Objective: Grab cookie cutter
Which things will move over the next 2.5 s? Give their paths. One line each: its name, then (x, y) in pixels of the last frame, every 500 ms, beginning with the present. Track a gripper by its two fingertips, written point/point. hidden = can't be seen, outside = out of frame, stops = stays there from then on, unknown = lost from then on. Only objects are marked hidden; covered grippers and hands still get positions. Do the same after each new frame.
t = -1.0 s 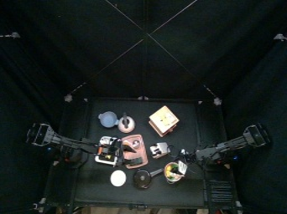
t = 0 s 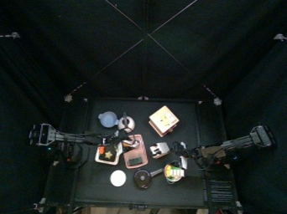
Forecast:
robot's left gripper: (132, 140)/(134, 149) (136, 138)/(137, 148) (136, 137)/(138, 146) (136, 138)/(138, 146) stops

